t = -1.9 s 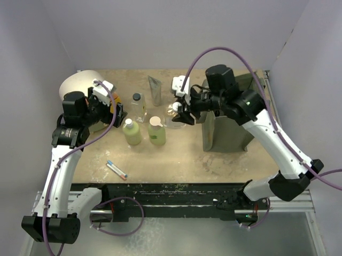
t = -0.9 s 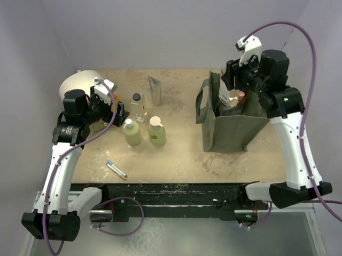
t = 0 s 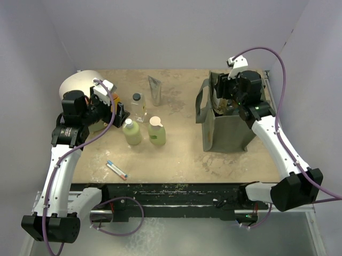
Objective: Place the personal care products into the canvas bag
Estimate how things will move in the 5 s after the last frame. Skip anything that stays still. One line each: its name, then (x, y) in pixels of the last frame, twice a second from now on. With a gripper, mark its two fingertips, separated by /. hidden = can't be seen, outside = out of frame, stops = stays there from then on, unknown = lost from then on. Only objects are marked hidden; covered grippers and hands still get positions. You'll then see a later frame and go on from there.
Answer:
clear bottle with white cap: (220, 101) (221, 90) (219, 97) (218, 104) (218, 107) (217, 109) stops
robot's left gripper: (113, 102)/(129, 113) (113, 102)/(129, 113) (113, 102)/(130, 113) (114, 102)/(130, 113) (115, 102)/(131, 114) (115, 103)/(131, 114) (122, 104)/(137, 116) (121, 104)/(136, 116) (156, 95)/(166, 111) (192, 83)/(198, 98) (201, 92)/(201, 92)
robot's right gripper: (217, 85)/(228, 82) (219, 75)/(231, 72) (214, 83)/(225, 80) (212, 91)/(222, 88) (210, 92)/(220, 90) (209, 98)/(218, 95) (208, 98)/(217, 95) (206, 96)/(216, 94) stops

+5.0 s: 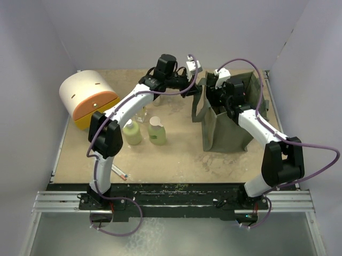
robot's left gripper: (201, 92)/(201, 92) (199, 86)/(199, 86) (198, 88)/(198, 88) (197, 90)/(197, 91) (196, 91)/(196, 92) (195, 92)/(195, 93) (193, 89)/(195, 92) (183, 84)/(188, 93) (142, 84)/(152, 95) (109, 84)/(127, 94) (102, 84)/(121, 93)
robot's right gripper: (205, 98)/(214, 95) (204, 97)/(213, 95) (203, 97)/(212, 94) (203, 97)/(212, 94) (203, 91)/(214, 88) (203, 89)/(215, 85) (206, 77)/(218, 73) (211, 74)/(225, 67) (190, 95)/(198, 79) (161, 124)/(165, 105) (153, 130)/(157, 114)

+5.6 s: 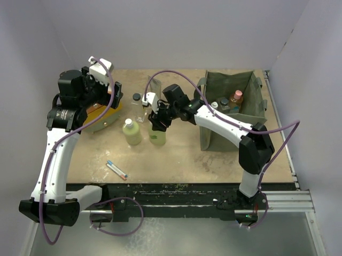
green pump bottle: (157, 132) (160, 134) (164, 131) (170, 117) (191, 99) (227, 86) (243, 96) (240, 91) (245, 91) (245, 99) (245, 101)
robot's left gripper: (103, 83)/(122, 93) (105, 86)/(124, 97) (110, 89)/(128, 101) (119, 93)/(134, 106) (124, 95)/(138, 109) (135, 99)/(147, 114) (167, 100)/(173, 120) (196, 108)/(197, 130) (222, 114)/(221, 136) (225, 120)/(224, 133) (224, 123)/(224, 130)
robot's right gripper: (153, 129)/(155, 120) (154, 129)/(156, 121) (160, 129)/(162, 119) (166, 114)/(168, 103) (182, 92)/(187, 80) (221, 72)/(231, 61) (238, 80)/(248, 71) (238, 73)/(249, 64) (243, 77)/(253, 70) (242, 89)/(251, 85) (242, 92)/(252, 88)

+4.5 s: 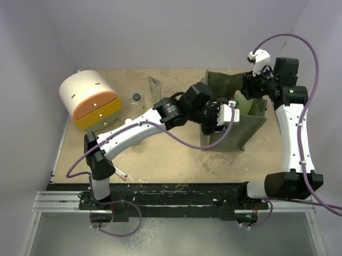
green pump bottle: (245, 100) (245, 100) (244, 99) (244, 105) (243, 109) (242, 113) hidden hidden hidden hidden (238, 121)
robot's left gripper: (225, 120)/(224, 133) (224, 123)/(224, 130) (225, 122)/(224, 130) (224, 123)/(224, 130) (225, 126)/(224, 131) (225, 125)/(224, 132) (225, 126)/(224, 133) (225, 124)/(224, 135) (222, 120)/(221, 135) (209, 113)/(209, 132) (165, 86)/(175, 103)
robot's right gripper: (242, 90)/(252, 85) (242, 92)/(252, 88) (245, 86)/(255, 82) (241, 96)/(251, 92) (241, 99)/(251, 95) (239, 105)/(248, 101) (237, 111)/(246, 107) (235, 113)/(244, 109) (234, 113)/(244, 108) (232, 106)/(246, 98) (233, 92)/(248, 82)

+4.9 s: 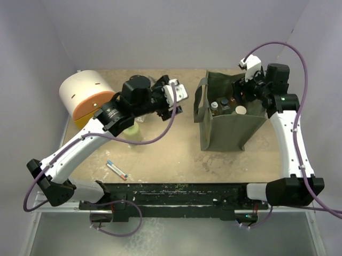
square clear bottle with dark cap: (139, 108) (139, 108) (139, 108) (151, 120) (167, 137) (168, 141) (169, 144) stops
robot's left gripper: (173, 89)/(181, 107) (134, 81)/(148, 90) (134, 96)/(147, 103) (145, 103)/(151, 108) (168, 127)/(168, 136) (171, 137)/(171, 146) (172, 138)/(172, 146) (173, 135)/(172, 147) (170, 117)/(172, 137) (127, 87)/(141, 104) (109, 83)/(128, 96)
robot's right gripper: (233, 94)/(248, 85) (230, 88)/(246, 77) (230, 92)/(246, 81) (227, 94)/(242, 82) (216, 101)/(227, 86) (214, 105)/(224, 89) (212, 108)/(221, 92) (212, 112)/(220, 96) (211, 109)/(220, 92) (182, 123)/(185, 103) (169, 143)/(168, 123)

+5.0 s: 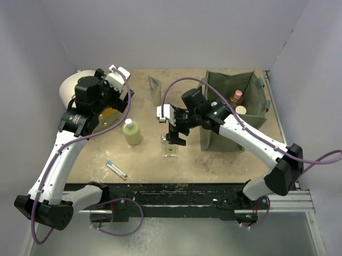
square clear bottle with dark cap: (170, 145) (170, 145) (170, 145) (170, 145) (169, 140) (167, 134) (168, 113) (202, 78) (214, 85) (226, 95) (231, 100)
robot's left gripper: (109, 83)/(128, 96) (104, 82)/(124, 95) (105, 84)/(125, 97) (106, 85)/(125, 98) (106, 86)/(125, 99) (101, 87)/(121, 99) (100, 88)/(120, 99) (115, 91)/(132, 104) (135, 99)/(148, 114) (142, 100)/(153, 117) (142, 100)/(153, 117)
robot's right gripper: (169, 143)/(168, 123) (167, 149)/(166, 133) (169, 152)/(168, 138) (168, 151)/(167, 138) (168, 149)/(168, 140) (165, 136)/(165, 126) (166, 112)/(170, 101) (201, 74)/(210, 65) (240, 74)/(252, 69) (234, 89)/(245, 85) (228, 96)/(238, 92)

